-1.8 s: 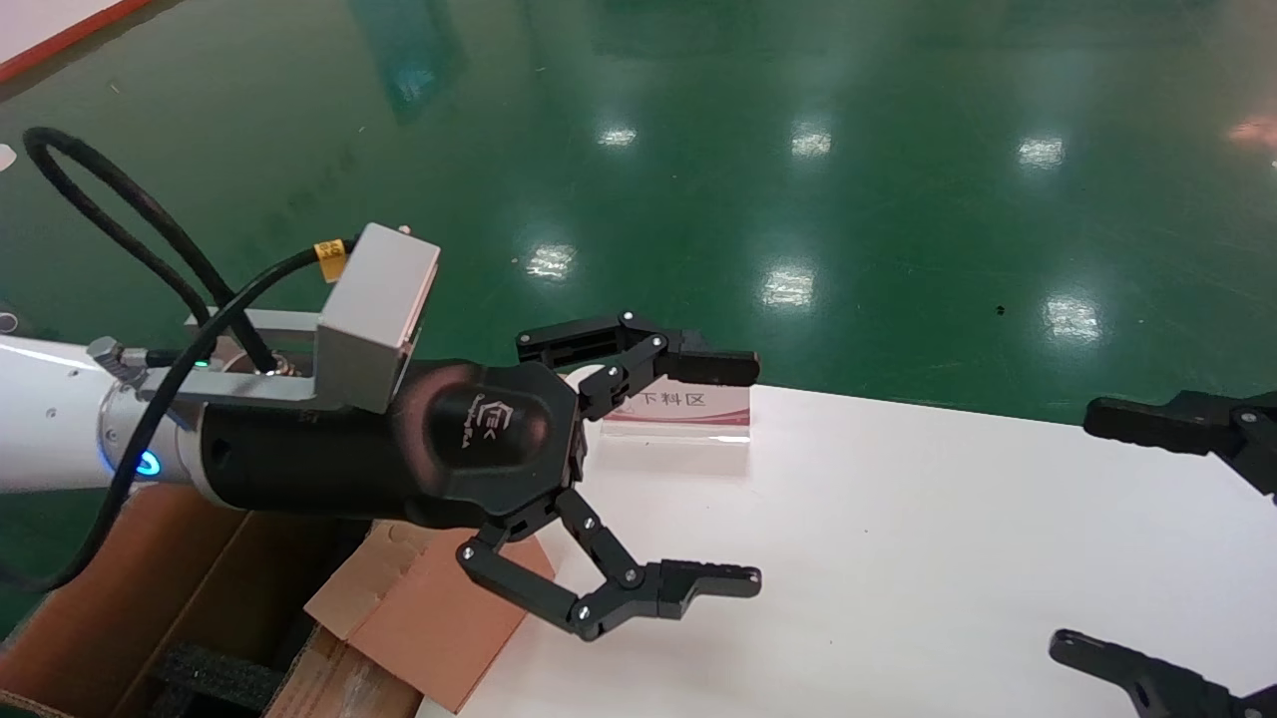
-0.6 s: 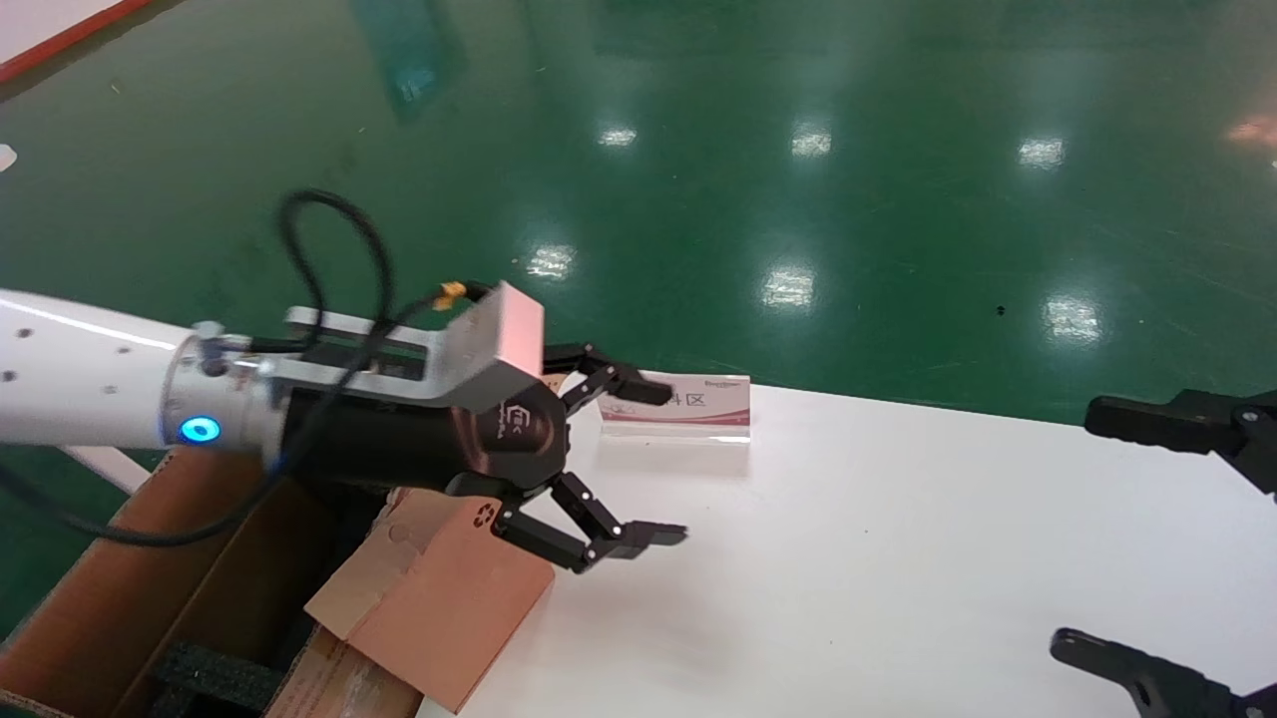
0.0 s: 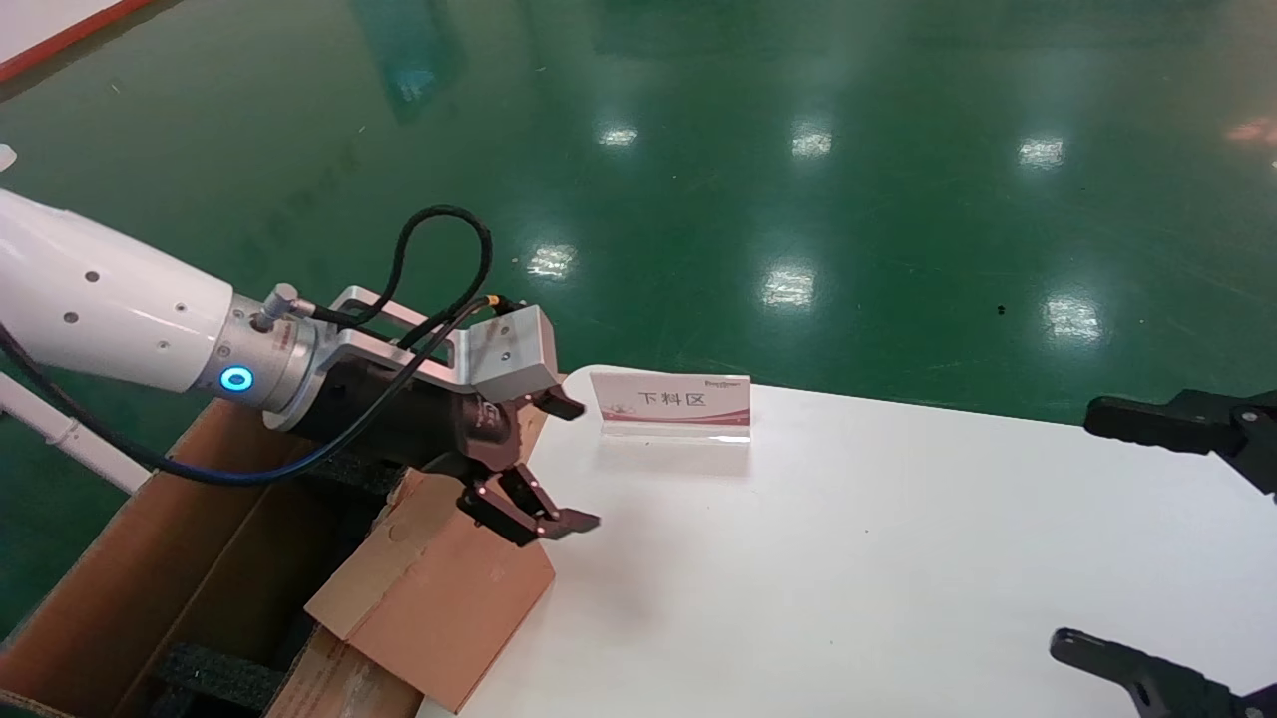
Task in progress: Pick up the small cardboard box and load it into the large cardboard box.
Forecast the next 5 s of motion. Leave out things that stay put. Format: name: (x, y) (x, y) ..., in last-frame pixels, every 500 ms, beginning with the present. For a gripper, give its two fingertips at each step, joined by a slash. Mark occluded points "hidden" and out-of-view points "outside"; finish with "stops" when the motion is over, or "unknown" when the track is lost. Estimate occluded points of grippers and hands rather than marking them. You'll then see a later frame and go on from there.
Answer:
small cardboard box: (431, 580) (431, 580) (431, 580) (431, 580) (431, 580) (431, 580) (430, 580) (433, 574) (455, 471) (355, 322) (166, 351)
robot's left gripper: (603, 525)/(601, 430) (541, 501)/(530, 418) (495, 520)/(478, 441) (451, 571)/(435, 491) (423, 611)/(410, 527) (420, 612)/(407, 529) (422, 608)/(410, 533) (426, 595)/(418, 547) (461, 498)/(455, 474) (348, 303)/(340, 282) (131, 381)/(121, 362)
robot's right gripper: (1221, 678)/(1238, 458) (1221, 678)/(1238, 458) (1221, 678)/(1238, 458) (1221, 678)/(1238, 458) (1221, 678)/(1239, 458) (1220, 676)/(1238, 458) (1204, 654)/(1222, 467) (1176, 598)/(1188, 497) (1168, 558)/(1172, 527) (1168, 547)/(1170, 537) (1168, 547)/(1170, 537)

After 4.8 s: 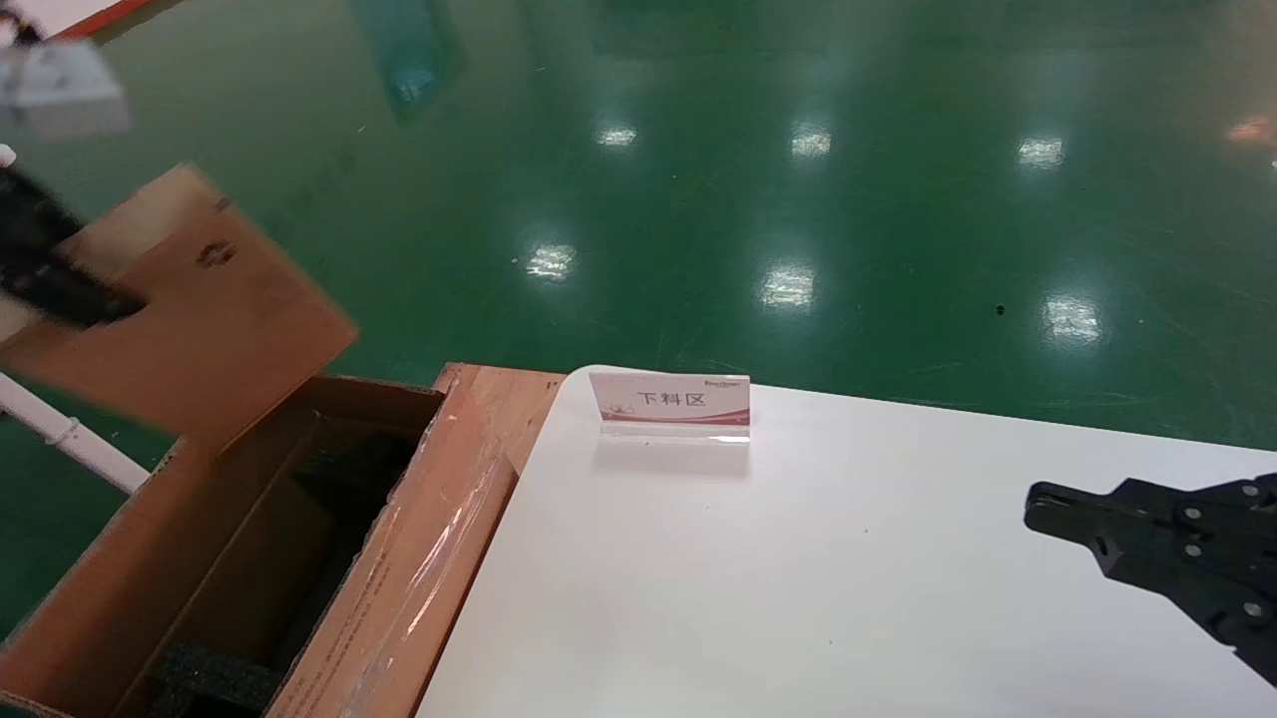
small cardboard box: (176, 311) (151, 411) (126, 511) (144, 534) (152, 534) (157, 516) (164, 511) (172, 517) (180, 528) (190, 542) (194, 549)
robot's left gripper: (195, 326)/(187, 305) (107, 440)/(97, 424) (126, 505)/(115, 492) (148, 531)/(135, 521) (157, 525)/(144, 515) (169, 503)/(157, 494) (175, 491)/(165, 483) (175, 498)/(165, 492) (177, 510)/(167, 504) (185, 526)/(175, 520) (189, 535)/(178, 528)
robot's right gripper: (1168, 547)/(1170, 537) (1168, 547)/(1170, 537) (1168, 547)/(1170, 537) (1168, 555)/(1172, 529) (1175, 593)/(1186, 500) (1201, 649)/(1218, 469) (1220, 675)/(1237, 458) stops

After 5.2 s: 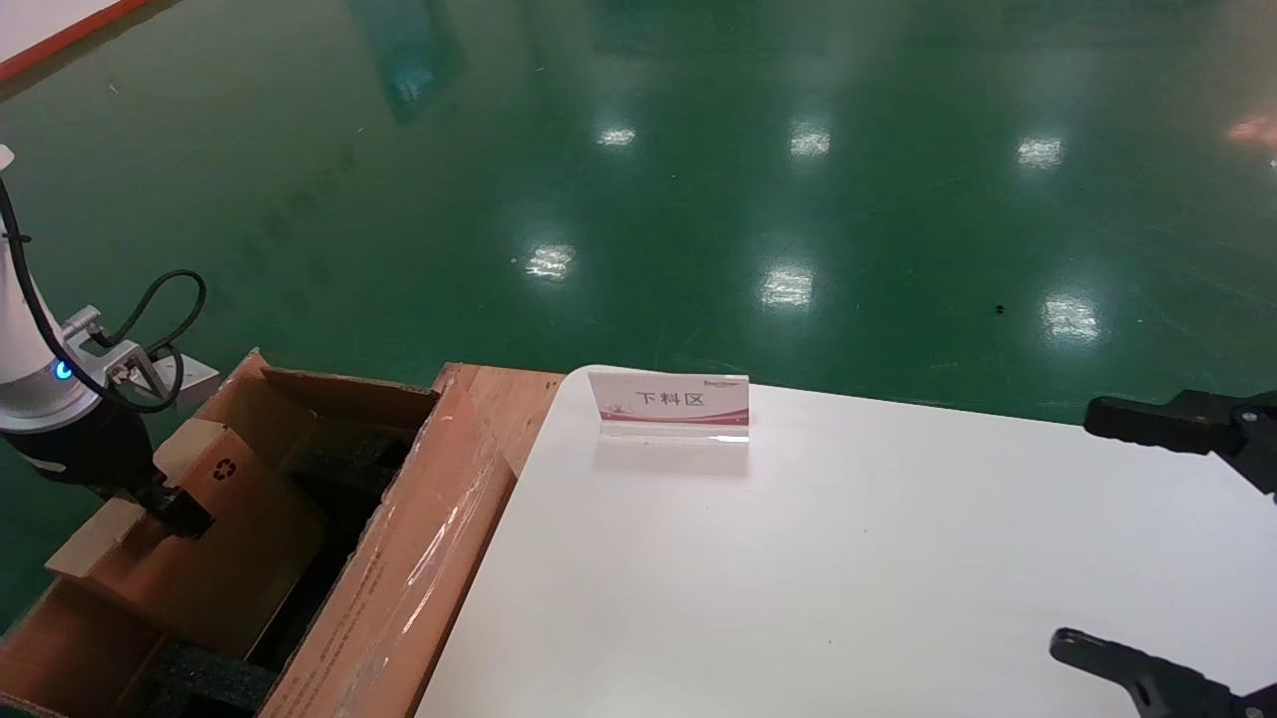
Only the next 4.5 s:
small cardboard box: (194, 550) (262, 600) (291, 619) stops
robot's left gripper: (190, 535)/(176, 527) (198, 539)/(166, 519) (244, 500)/(195, 465) (318, 397)/(270, 356) (395, 390)/(357, 343) (573, 457)/(550, 396) (710, 520)/(699, 429) (779, 569)/(780, 429) (760, 600)/(769, 408) (749, 593)/(757, 394)

